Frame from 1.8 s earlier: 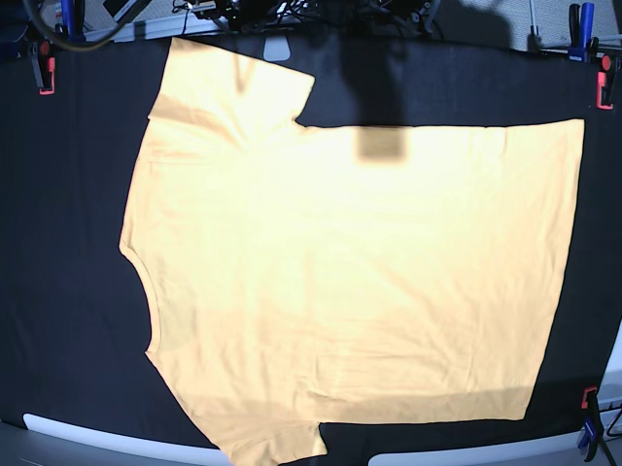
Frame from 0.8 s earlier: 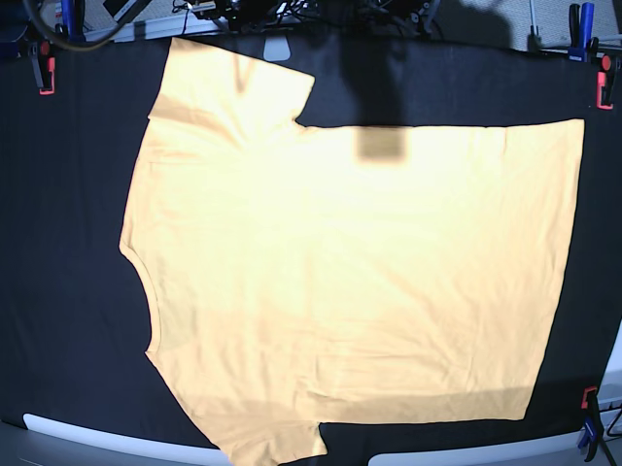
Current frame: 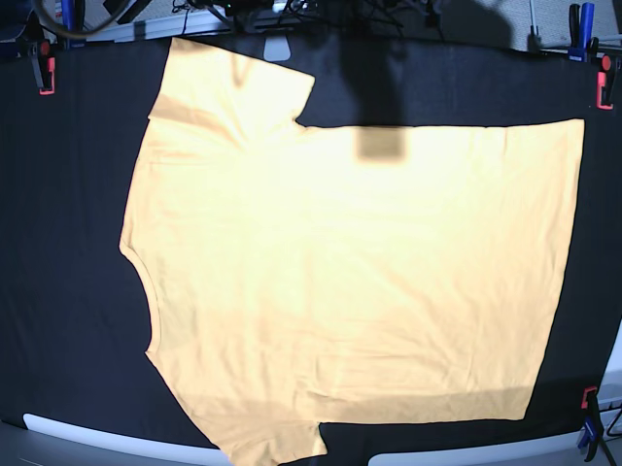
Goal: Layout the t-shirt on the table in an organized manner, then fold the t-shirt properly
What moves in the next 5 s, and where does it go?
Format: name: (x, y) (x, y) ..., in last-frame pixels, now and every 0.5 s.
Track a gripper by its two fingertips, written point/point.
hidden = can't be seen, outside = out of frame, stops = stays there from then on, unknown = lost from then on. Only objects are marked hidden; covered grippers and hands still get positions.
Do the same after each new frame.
robot's left gripper: (403, 7)/(387, 9) outside outside (557, 99)/(541, 82) (577, 147)/(563, 125) (582, 143)/(569, 122) (545, 139)/(533, 116) (566, 151)/(554, 130) (559, 143)/(559, 143) stops
robot's right gripper: (256, 14)/(248, 15) outside outside/(167, 1) (120, 77)/(110, 86) (102, 93)/(81, 113) (101, 107)/(80, 127) (99, 109)/(78, 128) (98, 108)/(78, 128) (99, 108)/(78, 128) (100, 102)/(87, 128) (107, 114)/(98, 136)

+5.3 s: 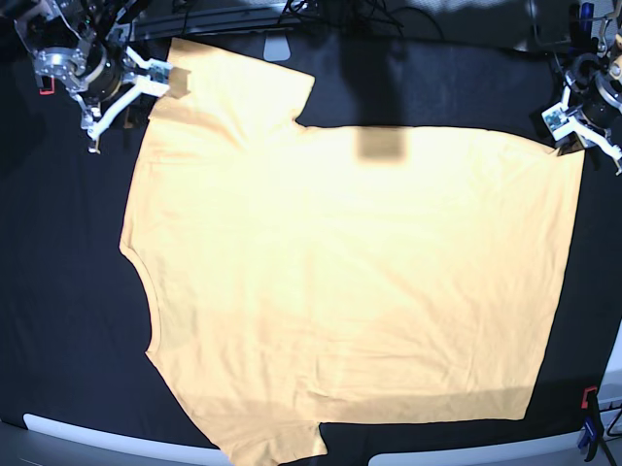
yellow t-shirt: (334, 257) (334, 257) (334, 258) (334, 240) (334, 206) (336, 213) (337, 230) (338, 242) stops
robot's left gripper: (558, 144)/(558, 144) (558, 144)/(558, 144) (558, 144)/(558, 144) (565, 106)/(565, 106) (584, 65)/(584, 65) (588, 83)/(587, 82) (603, 149)/(603, 148) (589, 173)/(589, 172) (572, 187)/(572, 187) (560, 194)/(560, 194) (556, 196)/(556, 195)
robot's right gripper: (136, 120)/(129, 141) (173, 124)/(169, 146) (176, 144)/(176, 146) (143, 119)/(142, 120) (117, 70)/(117, 71) (112, 93)/(111, 94) (112, 171)/(111, 172) (106, 187)/(106, 188) (110, 203)/(109, 204) (111, 204)/(110, 205) (137, 209)/(136, 210)

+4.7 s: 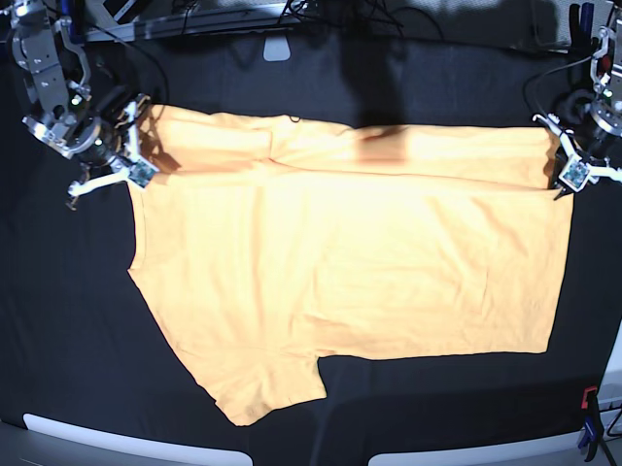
yellow t-shirt: (337, 246) (337, 246) (337, 245) (337, 245) (337, 245) (337, 245) (337, 245) (337, 245) (337, 245) (337, 244) (334, 228)
robot's left gripper: (555, 195)/(555, 195) (557, 201)/(557, 201) (566, 212)/(552, 201) (601, 213)/(586, 201) (584, 162)/(573, 144) (574, 148)/(565, 129) (573, 138)/(570, 132) (574, 134)/(574, 133) (574, 134)/(574, 133) (577, 134)/(577, 133) (575, 114)/(575, 114)
robot's right gripper: (126, 197)/(125, 198) (133, 207)/(132, 208) (125, 212)/(109, 228) (102, 223)/(84, 237) (101, 190)/(82, 206) (103, 179)/(84, 194) (106, 175)/(88, 191) (123, 135)/(107, 158) (146, 121)/(134, 145) (136, 135)/(130, 151) (107, 118)/(107, 119)

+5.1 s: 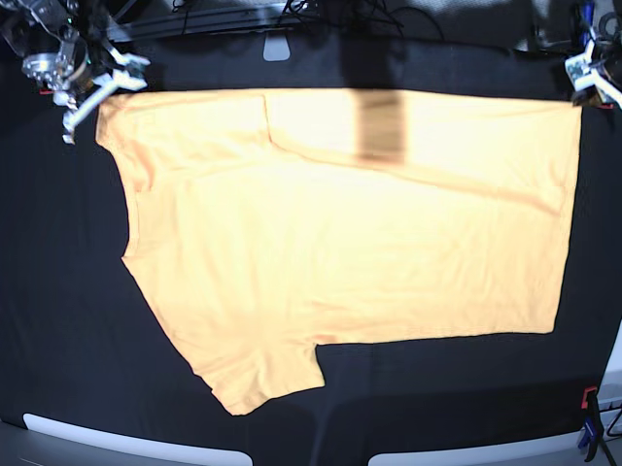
yellow t-shirt: (332, 222) (339, 211) (339, 211) (339, 211) (339, 211) (339, 210) (333, 197) (329, 184) stops
robot's left gripper: (577, 103)/(577, 102) (582, 71)/(582, 71) (574, 79)/(574, 78) (573, 81)/(573, 81) (574, 82)/(574, 81) (576, 88)/(576, 88) (575, 82)/(575, 82) (582, 60)/(582, 59) (613, 94)/(603, 67) outside outside/(606, 270)
robot's right gripper: (94, 109)/(94, 109) (111, 90)/(109, 98) (123, 98)/(113, 126) (131, 95)/(123, 123) (137, 109)/(129, 133) (126, 120)/(125, 126) (107, 89)/(106, 90) (112, 61)/(111, 65) (102, 102)/(96, 119) (91, 182)/(77, 194) (116, 233)/(93, 242)

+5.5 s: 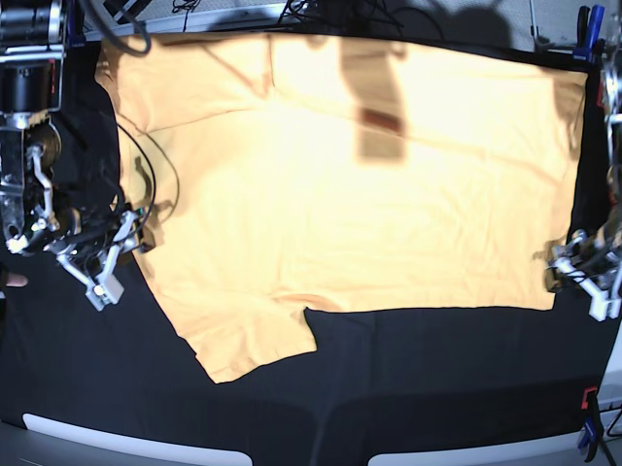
yellow t-shirt: (328, 183) (328, 183) (328, 183) (328, 183) (328, 183) (328, 183) (328, 183) (328, 183) (330, 183) (335, 174) (339, 151)
robot's left gripper: (573, 287)/(552, 288) (575, 295)/(554, 301) (544, 286)/(530, 288) (535, 287)/(534, 287) (533, 283)/(533, 283) (533, 283)/(533, 283) (533, 283)/(533, 284) (533, 284)/(533, 284) (536, 286)/(535, 286) (573, 274)/(572, 274) (571, 241)/(571, 241)
robot's right gripper: (136, 253)/(115, 260) (134, 255)/(113, 262) (135, 263)/(114, 270) (137, 298)/(115, 305) (152, 347)/(125, 349) (173, 314)/(147, 314) (171, 287)/(148, 287) (174, 290)/(173, 290) (161, 304)/(159, 304) (153, 267)/(152, 268) (114, 231)/(113, 232)

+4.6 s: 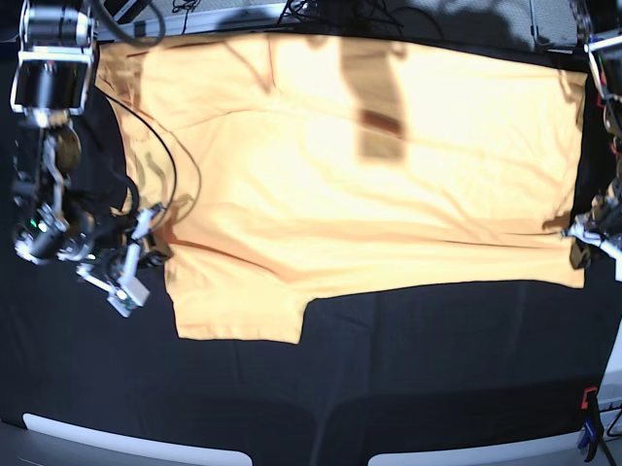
yellow t-shirt: (336, 172) (339, 146) (335, 125) (335, 122) (335, 122) (335, 122) (336, 122) (337, 122) (338, 121) stops
robot's left gripper: (574, 267)/(573, 267) (578, 233)/(578, 233) (588, 184)/(588, 184) (590, 169)/(584, 169) (599, 181)/(581, 181) (585, 191)/(568, 192) stops
robot's right gripper: (151, 265)/(150, 265) (105, 222)/(103, 223) (93, 171)/(92, 172) (96, 159)/(88, 164) (114, 212)/(90, 224) (176, 228)/(156, 236) (187, 223)/(168, 230) (195, 242)/(194, 243) (225, 172)/(224, 173) (250, 106)/(249, 107) (276, 85)/(266, 99)

